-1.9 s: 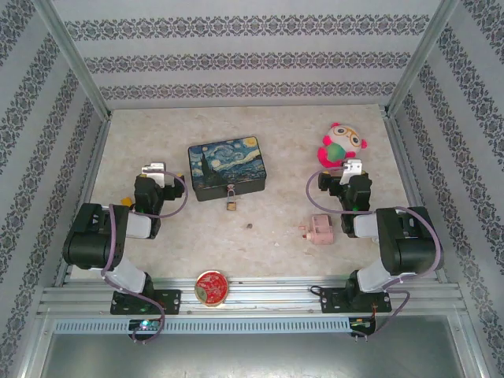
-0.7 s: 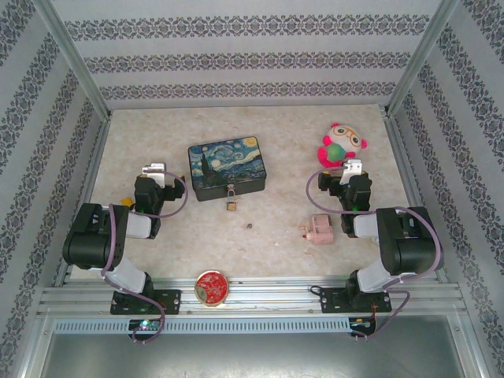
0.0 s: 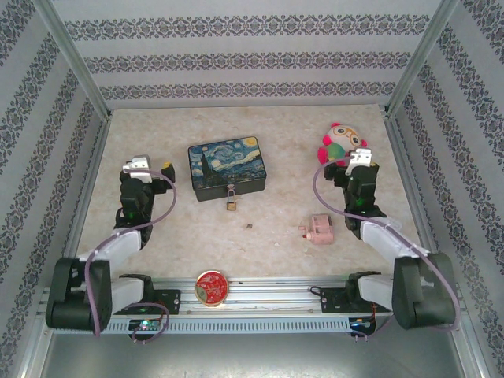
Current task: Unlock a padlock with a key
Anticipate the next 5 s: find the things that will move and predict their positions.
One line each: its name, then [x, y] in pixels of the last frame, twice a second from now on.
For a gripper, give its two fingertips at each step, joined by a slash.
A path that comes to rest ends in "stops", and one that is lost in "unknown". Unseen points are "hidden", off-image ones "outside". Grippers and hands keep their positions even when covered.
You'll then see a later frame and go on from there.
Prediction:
small metal key: [250, 226] [250, 226] hidden hidden hidden hidden [254, 213] hidden hidden hidden hidden
robot's left gripper: [137, 165]/[165, 162] [158, 180]/[184, 177] [171, 192]/[194, 185] [163, 193]/[185, 183] [162, 193]/[184, 183] [163, 194]/[186, 183] [181, 188]/[203, 185] [229, 200]/[243, 204] [244, 202]/[252, 205] [248, 201]/[253, 203] [250, 201]/[250, 201]
robot's right gripper: [333, 157]/[362, 160] [299, 182]/[318, 180] [267, 221]/[272, 220] [246, 227]/[251, 225] [244, 227]/[250, 226] [252, 222]/[252, 222] [257, 213]/[257, 213] [255, 203]/[255, 203] stops

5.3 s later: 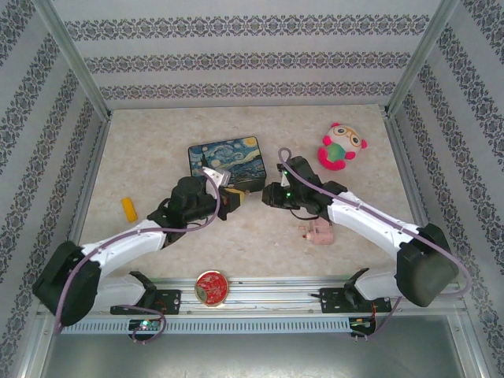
small metal key: [247, 193] [248, 207] [251, 208] [252, 207] [254, 205] [255, 204] [260, 207] stops
robot's left gripper: [244, 194]/[244, 194] [245, 207]/[245, 207] [249, 211]/[249, 211] [250, 207]/[250, 207] [252, 206]/[252, 206] [246, 194]/[250, 206] [229, 189]/[238, 209] [242, 192]/[246, 208] [248, 196]/[249, 209] [252, 203]/[252, 213] [255, 204]/[255, 211]
robot's right gripper: [261, 195]/[267, 196] [267, 192]/[277, 190] [257, 206]/[260, 202] [254, 206]/[256, 203] [255, 206]/[256, 205] [258, 203]/[258, 203] [263, 194]/[263, 194] [259, 207]/[260, 207] stops

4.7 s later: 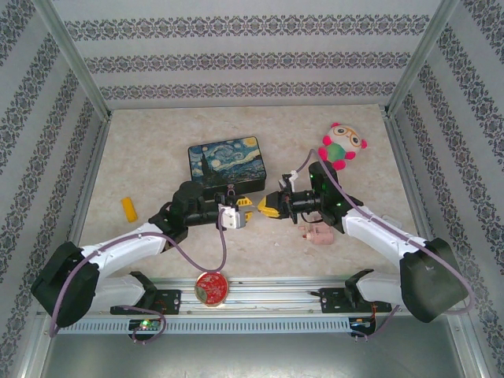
small metal key: [259, 209] [257, 209] [254, 206] [239, 206] [240, 212] [240, 219] [239, 220] [239, 218] [253, 214] [267, 209] [277, 207]
robot's left gripper: [252, 203]/[253, 211] [256, 205]/[256, 208] [253, 205]/[253, 206] [238, 206]/[238, 206] [237, 218]/[237, 218] [237, 220]/[237, 220] [237, 220]/[237, 220] [236, 218]/[236, 218] [229, 206]/[235, 221] [210, 185]/[232, 194] [212, 202]/[234, 201]
robot's right gripper: [257, 207]/[257, 207] [257, 208]/[257, 208] [260, 202]/[262, 207] [271, 191]/[277, 191] [247, 207]/[250, 203] [242, 215]/[243, 211] [238, 218]/[239, 214] [238, 218]/[238, 217] [243, 214]/[243, 214] [267, 200]/[267, 200] [277, 212]/[278, 212]

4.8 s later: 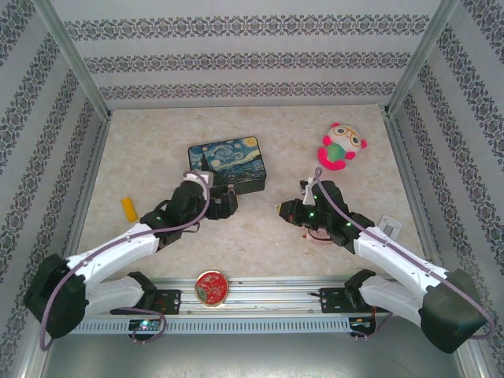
Starry Night tin box: [228, 168] [228, 168] [228, 168] [228, 168] [228, 168] [227, 167] [227, 167] [227, 165] [233, 162] [235, 159] [237, 158]
robot's left gripper: [210, 196]/[234, 197] [219, 202]/[238, 201] [227, 195]/[240, 195] [226, 197]/[237, 197] [227, 200]/[236, 200] [227, 200]/[237, 199] [228, 199]/[236, 198] [232, 197]/[239, 196] [254, 195]/[259, 191] [261, 190]/[265, 186] [262, 189]/[266, 185]

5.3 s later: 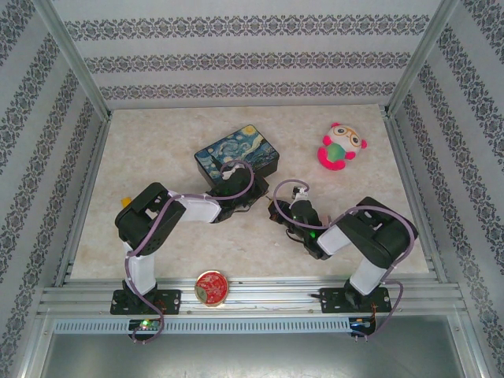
small metal key: [269, 198] [269, 198] [269, 198] [273, 197] [276, 199] [274, 199] [276, 197] [278, 195] [281, 193] stops
robot's left gripper: [263, 188]/[267, 184] [264, 187]/[267, 183] [264, 187]/[268, 183] [264, 188]/[271, 180] [250, 193]/[263, 182] [228, 194]/[250, 182] [231, 188]/[255, 179] [226, 192]/[245, 184] [230, 195]/[244, 190] [234, 193]/[246, 190] [236, 193]/[247, 190]
robot's right gripper: [269, 201]/[269, 201] [269, 202]/[269, 202] [269, 201]/[269, 201] [274, 200]/[275, 200] [277, 202]/[277, 202] [273, 202]/[273, 202] [278, 201]/[278, 201] [278, 191]/[278, 191] [283, 194]/[283, 194] stops

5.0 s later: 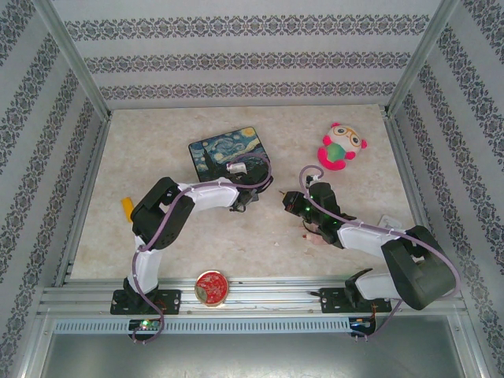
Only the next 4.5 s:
small metal key: [282, 192] [283, 192] [280, 194] [276, 197] [271, 201] [267, 203] [266, 201] stops
robot's left gripper: [236, 193]/[246, 190] [236, 192]/[245, 190] [239, 191]/[245, 190] [252, 193]/[258, 190] [255, 194]/[261, 191] [256, 193]/[262, 190] stops
robot's right gripper: [283, 195]/[283, 195] [284, 195]/[284, 195] [285, 194]/[285, 194] [276, 198]/[276, 198] [271, 204]/[271, 204] [268, 204]/[268, 204] [266, 204]/[266, 204] [267, 203]/[267, 203] stops

